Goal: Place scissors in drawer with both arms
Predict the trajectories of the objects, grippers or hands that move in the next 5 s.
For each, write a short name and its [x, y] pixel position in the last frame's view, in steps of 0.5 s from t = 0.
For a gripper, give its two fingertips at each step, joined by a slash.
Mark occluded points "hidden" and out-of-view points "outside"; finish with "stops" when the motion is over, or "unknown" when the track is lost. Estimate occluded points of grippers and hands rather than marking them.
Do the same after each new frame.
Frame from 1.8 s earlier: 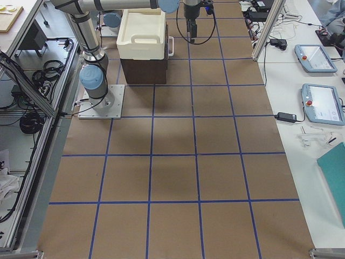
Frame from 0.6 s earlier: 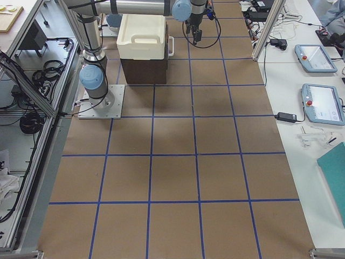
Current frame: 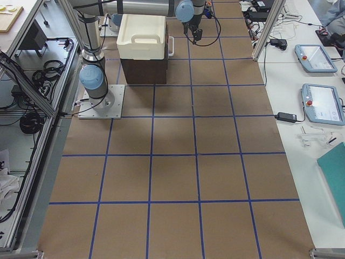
robot's left gripper: outside outside outside [206, 1]/[195, 1] [209, 4]/[199, 4] [210, 7]/[200, 7] [210, 9]/[200, 9] [210, 10]/[200, 10] [208, 11]/[201, 11] [207, 9]/[204, 9] [207, 5]/[203, 5]
robot's right gripper: [186, 34]/[194, 44] [182, 36]/[192, 44] [180, 37]/[192, 44] [180, 40]/[192, 46] [181, 40]/[192, 47] [181, 41]/[192, 47] [181, 42]/[192, 48] [182, 42]/[194, 48] [179, 44]/[192, 49] [176, 47]/[189, 51] [176, 45]/[189, 49]

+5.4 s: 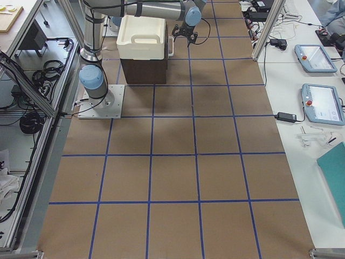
wooden drawer with white handle: [156, 47] [156, 47] [156, 47] [156, 47] [156, 47] [156, 47] [156, 47] [157, 47] [160, 47] [164, 47] [167, 48]
robot's left gripper: [207, 2]/[203, 2] outside outside stops
robot's right gripper: [174, 42]/[187, 47] [171, 42]/[184, 47] [169, 44]/[181, 48] [170, 44]/[183, 48] [171, 44]/[183, 48] [171, 45]/[183, 49] [172, 47]/[184, 51] [173, 47]/[185, 50] [176, 46]/[188, 49] [181, 47]/[193, 50] [185, 47]/[197, 49]

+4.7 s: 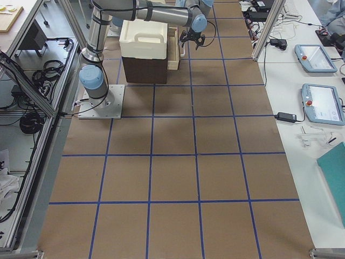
wooden drawer with white handle: [165, 47] [169, 48] [173, 48] [174, 48] [176, 48] [177, 49] stops
robot's left gripper: outside outside outside outside outside outside outside outside outside outside [202, 2]/[197, 2]
robot's right gripper: [183, 47]/[195, 50] [186, 46]/[199, 48] [189, 46]/[202, 48] [192, 48]/[205, 49] [194, 47]/[206, 49] [194, 47]/[207, 49] [196, 47]/[209, 49] [196, 47]/[209, 48] [197, 42]/[210, 43] [194, 32]/[208, 33] [186, 27]/[201, 29]

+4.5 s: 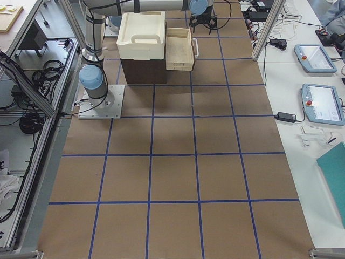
orange-handled scissors: hidden hidden hidden [186, 23] [183, 27] [181, 31] [177, 37] [175, 41] [175, 42] stops
robot's left gripper: outside [202, 2]/[197, 1] [199, 10]/[194, 10] [194, 18]/[189, 17] [188, 27]/[183, 26] [183, 33]/[178, 32] [179, 39]/[174, 37] [179, 40]/[173, 39] [185, 33]/[173, 31] [190, 16]/[178, 18] outside/[186, 2]
robot's right gripper: [194, 33]/[209, 34] [186, 27]/[202, 29] [184, 26]/[198, 31] [184, 26]/[196, 33] [183, 25]/[192, 34] [182, 27]/[188, 37] [181, 27]/[187, 38] [181, 28]/[187, 38] stops

